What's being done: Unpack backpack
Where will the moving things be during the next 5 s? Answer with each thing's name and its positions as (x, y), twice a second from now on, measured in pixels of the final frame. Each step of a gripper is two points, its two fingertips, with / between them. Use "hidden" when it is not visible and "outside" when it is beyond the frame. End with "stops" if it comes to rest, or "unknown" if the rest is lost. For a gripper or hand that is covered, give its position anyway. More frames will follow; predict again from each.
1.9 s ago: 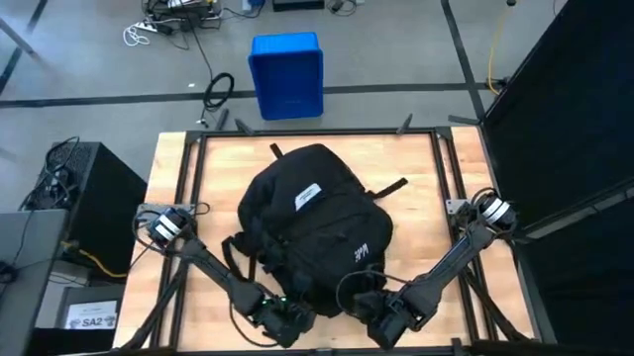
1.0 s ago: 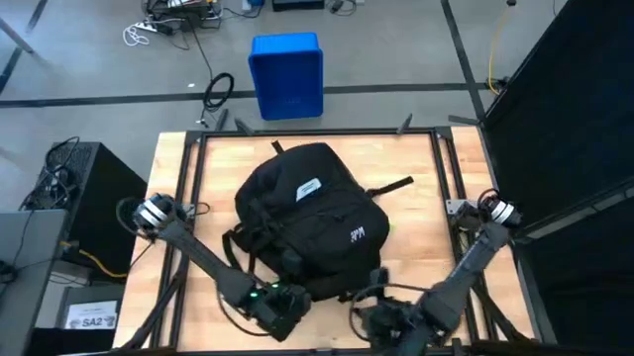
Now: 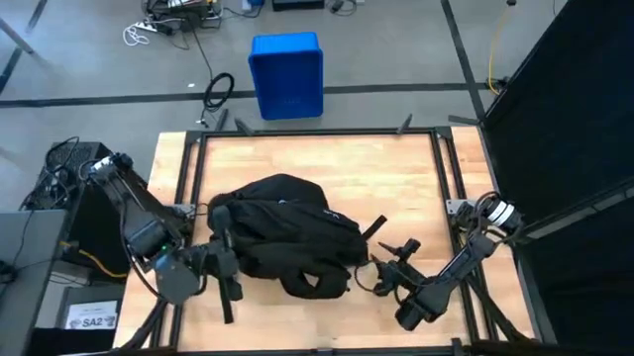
black backpack: (287, 233) (285, 225) (280, 215) (276, 213) (275, 216) (273, 220) (273, 218) (274, 216) (276, 214) (277, 204) (276, 216)
left gripper: (258, 251)/(259, 256) (243, 229)/(244, 234) (229, 212)/(229, 217) (224, 209)/(224, 213) (224, 212)/(224, 216) (224, 215)/(224, 220) (226, 217)/(226, 222) (226, 212)/(226, 217) (224, 202)/(225, 207) (226, 198)/(227, 203) (240, 217)/(241, 222)
right gripper: (378, 242)/(369, 254) (352, 285)/(350, 299) (333, 286)/(334, 299) (332, 260)/(332, 274) (333, 234)/(331, 251) (335, 209)/(331, 229) (326, 197)/(320, 217) (330, 183)/(324, 199) (341, 168)/(337, 177) (338, 174)/(336, 180) (325, 226)/(324, 232)

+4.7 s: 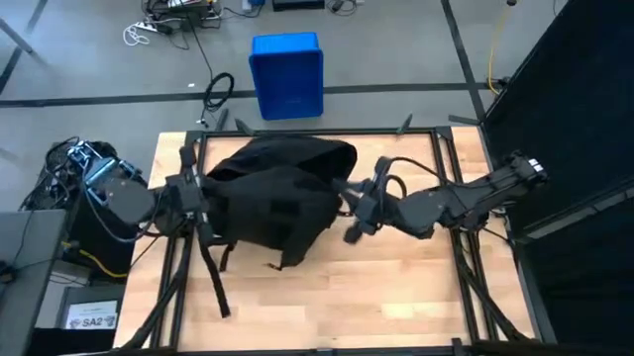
black backpack: (277, 198) (275, 227) (269, 246) (274, 241) (275, 216) (281, 217) (288, 226) (295, 233) (298, 230) (301, 228) (307, 227)
left gripper: (228, 198)/(229, 203) (248, 229)/(249, 234) (266, 251)/(266, 256) (269, 261)/(270, 266) (281, 250)/(282, 255) (284, 258)/(285, 263) (285, 270)/(285, 275) (286, 280)/(286, 285) (288, 278)/(288, 283) (291, 275)/(291, 280) (294, 271)/(294, 276)
right gripper: (333, 182)/(331, 188) (319, 255)/(319, 261) (304, 288)/(304, 294) (298, 269)/(298, 275) (292, 248)/(293, 254) (298, 261)/(299, 267) (306, 282)/(307, 288) (315, 297)/(315, 303) (322, 291)/(321, 297) (329, 284)/(327, 290) (335, 284)/(332, 291)

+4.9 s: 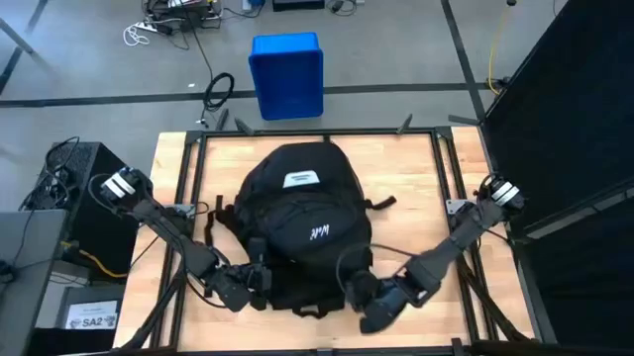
black backpack: (304, 225) (317, 233) (326, 208) (330, 198) (328, 200) (320, 201) (314, 201) (311, 202) (311, 201) (303, 211) (301, 216)
left gripper: (293, 273)/(293, 278) (296, 263)/(298, 268) (304, 231)/(307, 235) (293, 217)/(301, 231) (279, 231)/(287, 252) (285, 236)/(291, 258) (285, 238)/(292, 260) (288, 244)/(295, 263) (294, 252)/(296, 260) (299, 271)/(299, 276) (318, 277)/(318, 282)
right gripper: (335, 279)/(332, 285) (335, 306)/(333, 316) (350, 312)/(356, 338) (374, 303)/(374, 322) (386, 237)/(377, 249) (350, 225)/(344, 245) (355, 232)/(349, 251) (352, 232)/(346, 250) (341, 230)/(338, 242) (332, 262)/(335, 275) (331, 273)/(335, 285)

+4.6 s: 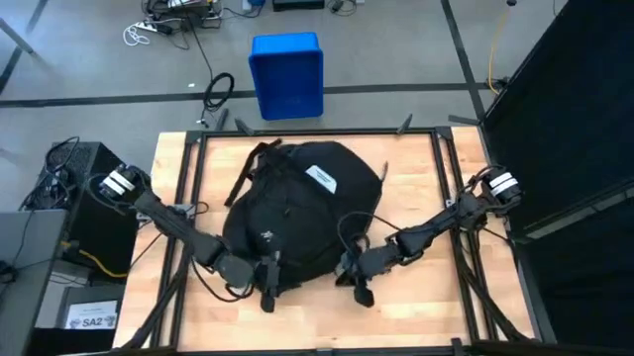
left gripper: (300, 276)/(300, 281) (322, 278)/(322, 282) (339, 279)/(339, 284) (337, 280)/(337, 284) (335, 280)/(335, 285) (332, 282)/(332, 287) (333, 283)/(333, 288) (330, 285)/(329, 292) (324, 287)/(324, 296) (319, 289)/(318, 301) (319, 283)/(318, 295)
right gripper: (331, 270)/(335, 284) (331, 274)/(335, 285) (332, 278)/(337, 291) (338, 282)/(348, 311) (340, 283)/(351, 314) (337, 279)/(343, 295) (333, 274)/(335, 282) (333, 267)/(332, 273) (332, 259)/(332, 265) (332, 252)/(331, 257) (331, 249)/(330, 254)

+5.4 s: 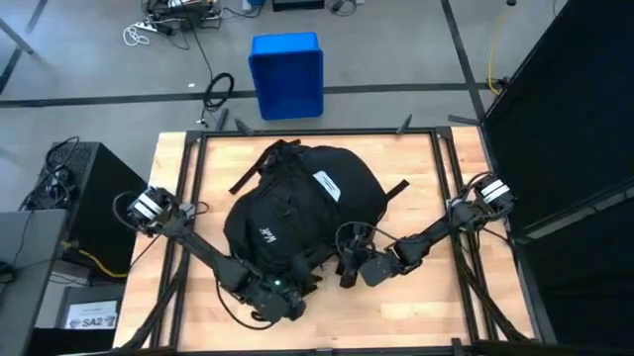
black backpack: (303, 211) (303, 211) (303, 211) (306, 207) (311, 204) (313, 203) (319, 200) (323, 198) (324, 200) (331, 208) (339, 208)
left gripper: (321, 276)/(318, 288) (320, 285)/(318, 298) (319, 295)/(319, 308) (315, 272)/(322, 286) (306, 262)/(317, 276) (300, 263)/(314, 274) (309, 253)/(319, 266) (313, 246)/(322, 259) (309, 259)/(311, 263) (271, 266)/(273, 270) (260, 256)/(262, 259)
right gripper: (330, 247)/(329, 252) (330, 247)/(329, 252) (330, 247)/(329, 252) (330, 247)/(329, 252) (330, 246)/(329, 251) (330, 246)/(329, 251) (330, 246)/(329, 251) (330, 245)/(329, 250) (332, 247)/(331, 252) (343, 252)/(341, 257) (344, 254)/(342, 262)

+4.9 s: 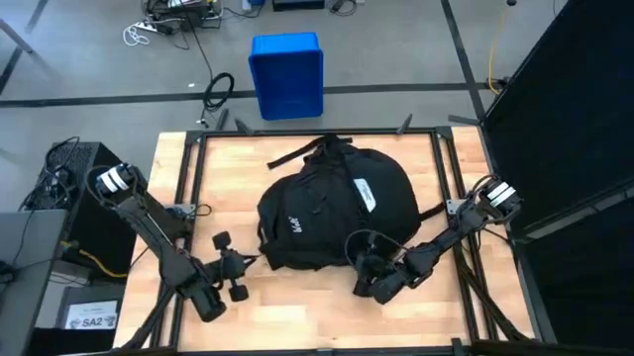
black backpack: (339, 208) (338, 209) (336, 210) (336, 210) (336, 208) (339, 206) (340, 206) (343, 209) (345, 235) (348, 244) (346, 248)
left gripper: (259, 255)/(260, 258) (267, 257)/(270, 263) (271, 257)/(276, 266) (266, 256)/(270, 266) (264, 242)/(270, 257) (267, 238)/(271, 249) (272, 246)/(274, 250) (275, 253)/(276, 257) (270, 243)/(271, 247) (264, 216)/(266, 219) (267, 209)/(269, 212)
right gripper: (350, 255)/(348, 260) (320, 251)/(318, 270) (292, 248)/(291, 273) (276, 246)/(276, 267) (278, 245)/(277, 262) (278, 246)/(278, 259) (280, 243)/(279, 249) (287, 248)/(286, 254) (306, 294)/(308, 299) (324, 307)/(326, 312) (336, 302)/(334, 309)

